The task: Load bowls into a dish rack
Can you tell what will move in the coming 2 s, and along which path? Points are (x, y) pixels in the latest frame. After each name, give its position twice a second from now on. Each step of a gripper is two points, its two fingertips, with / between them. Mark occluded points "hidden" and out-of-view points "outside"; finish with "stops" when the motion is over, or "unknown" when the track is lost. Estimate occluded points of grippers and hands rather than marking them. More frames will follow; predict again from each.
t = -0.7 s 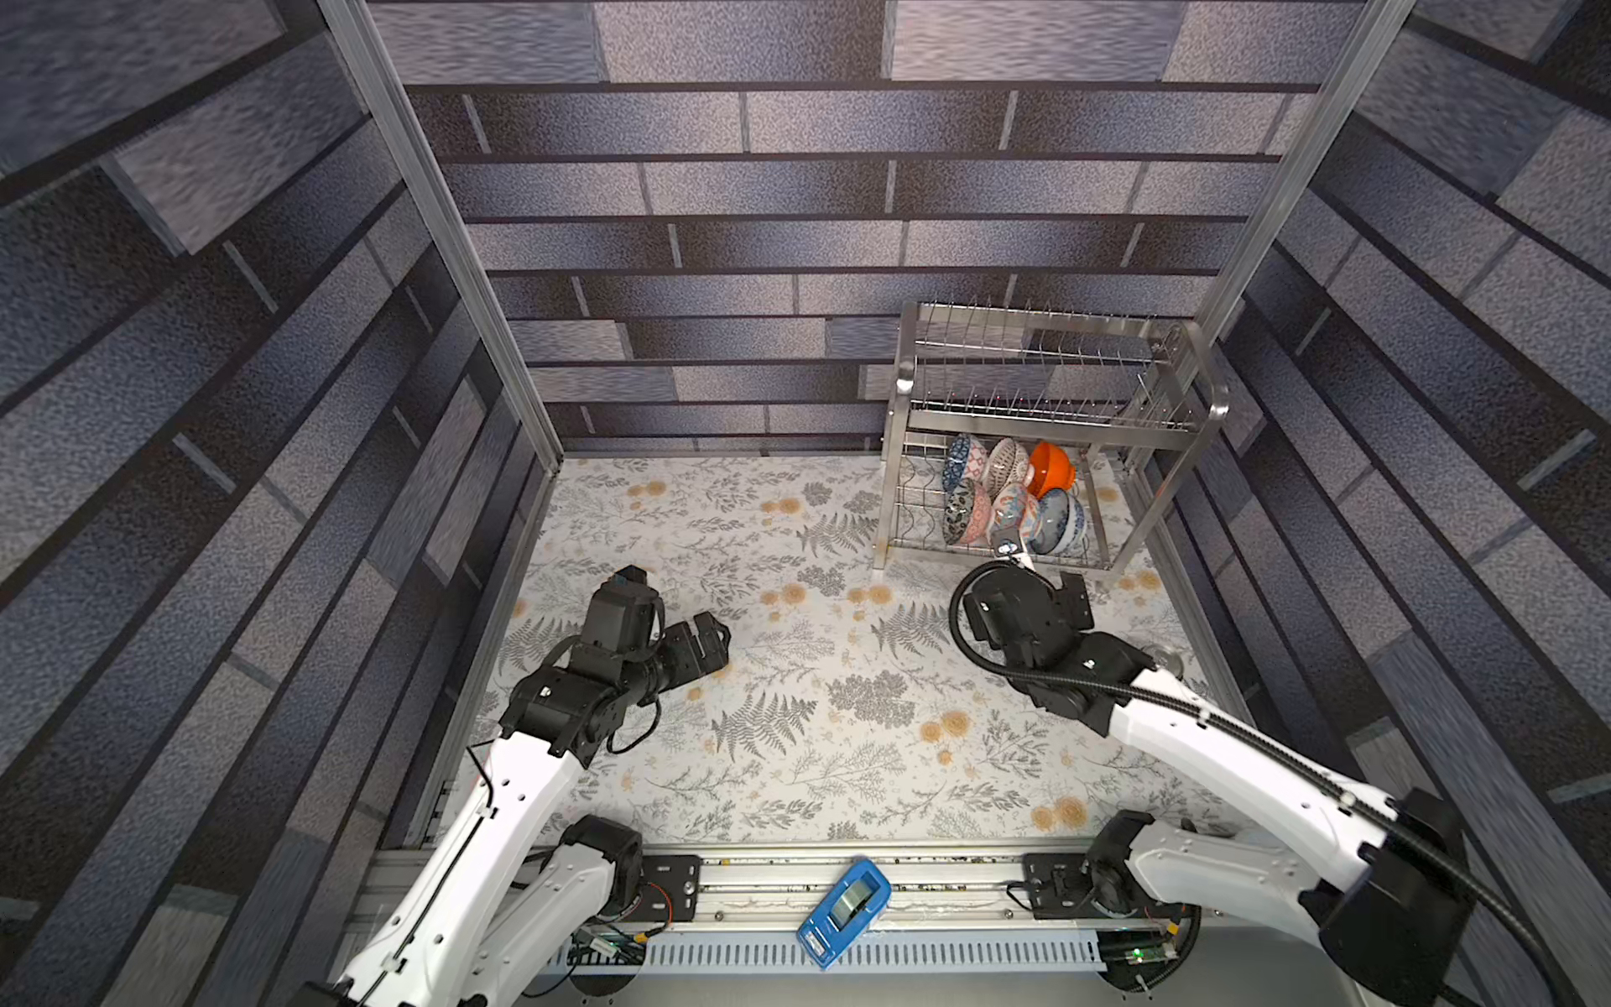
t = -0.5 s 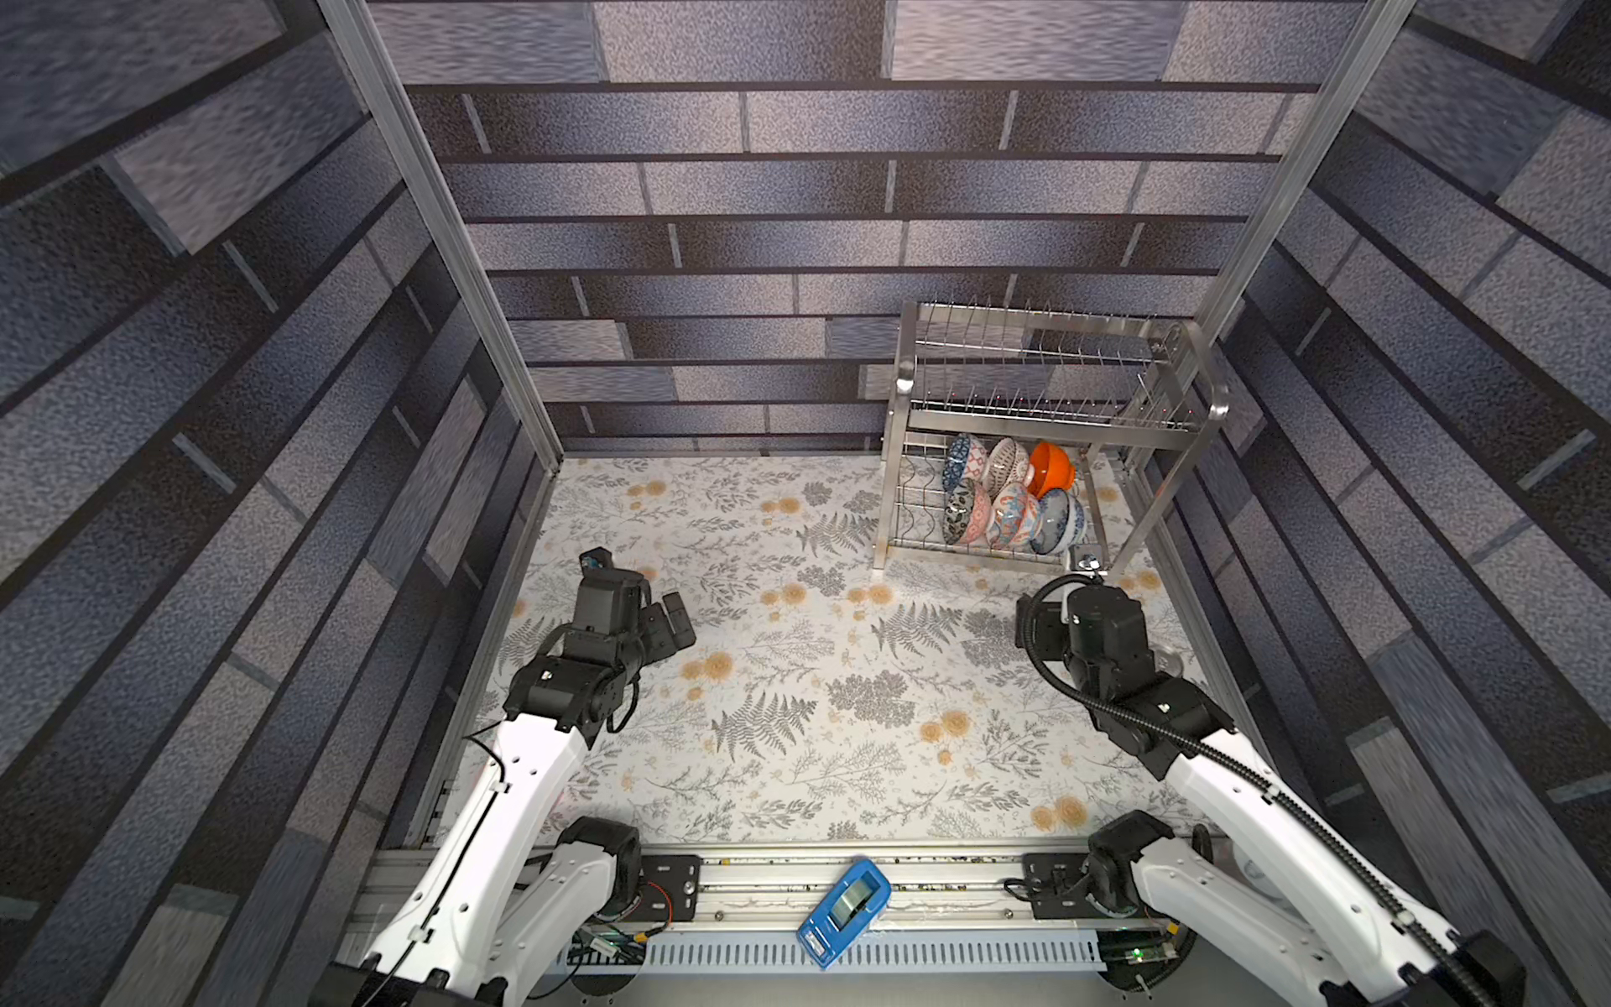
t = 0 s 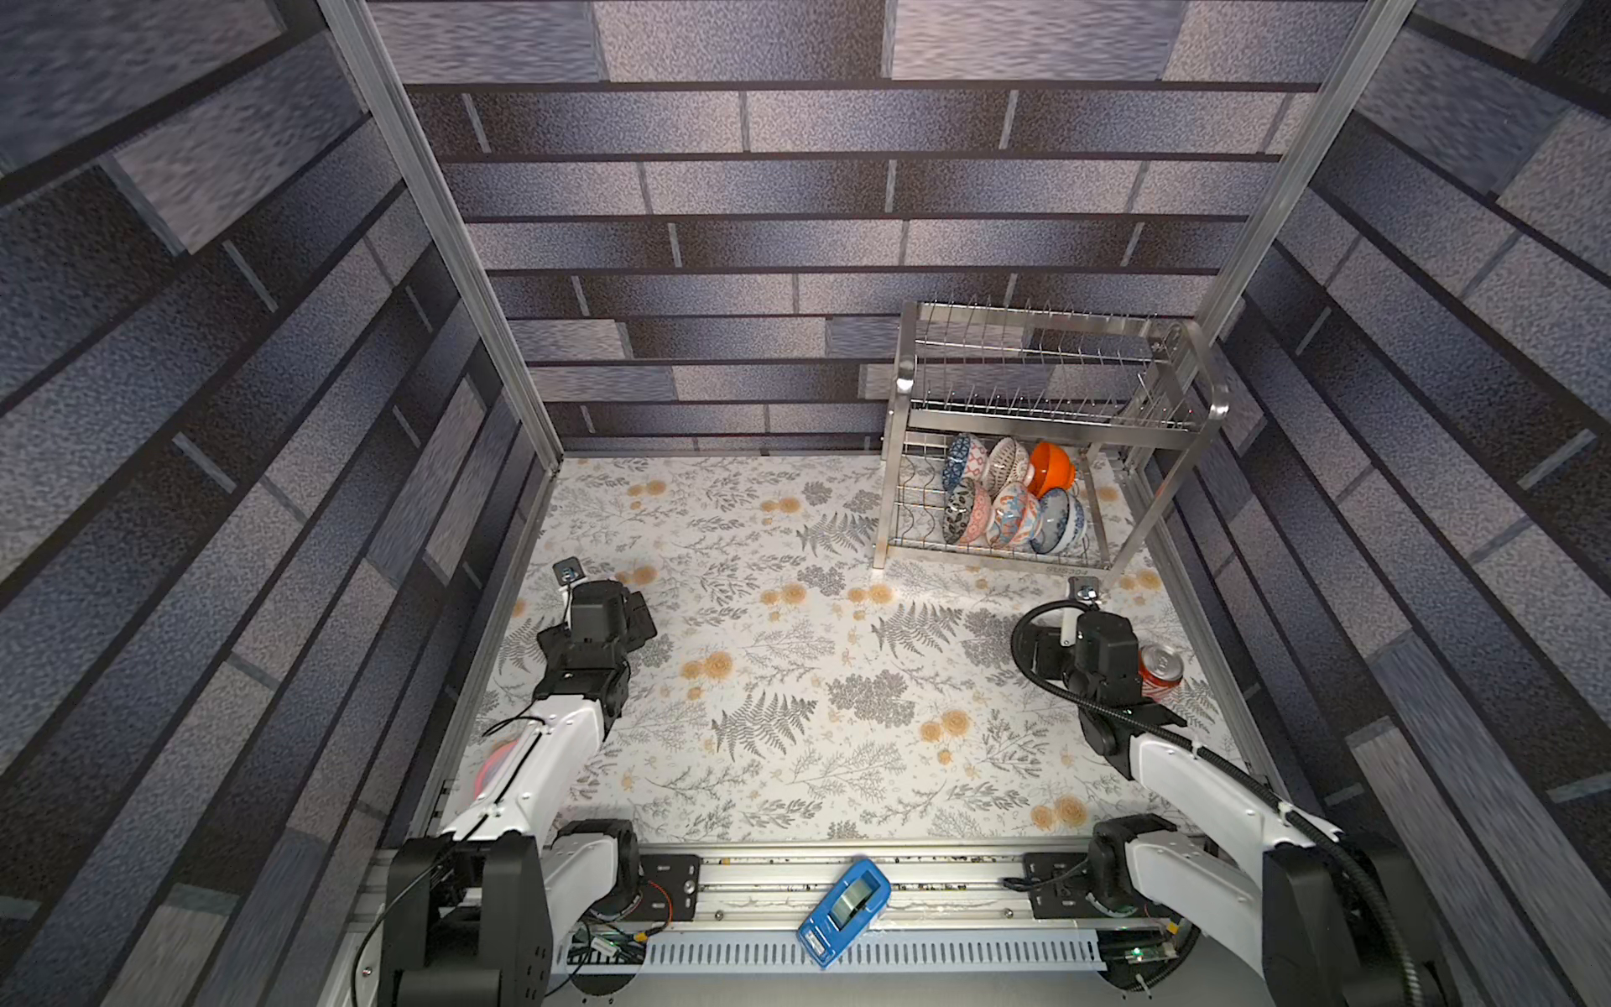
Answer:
robot's left gripper: (566, 630)/(629, 604) (581, 617)/(642, 601) (606, 589)/(665, 580) stops
robot's right gripper: (1024, 624)/(1089, 626) (1012, 597)/(1074, 596) stops

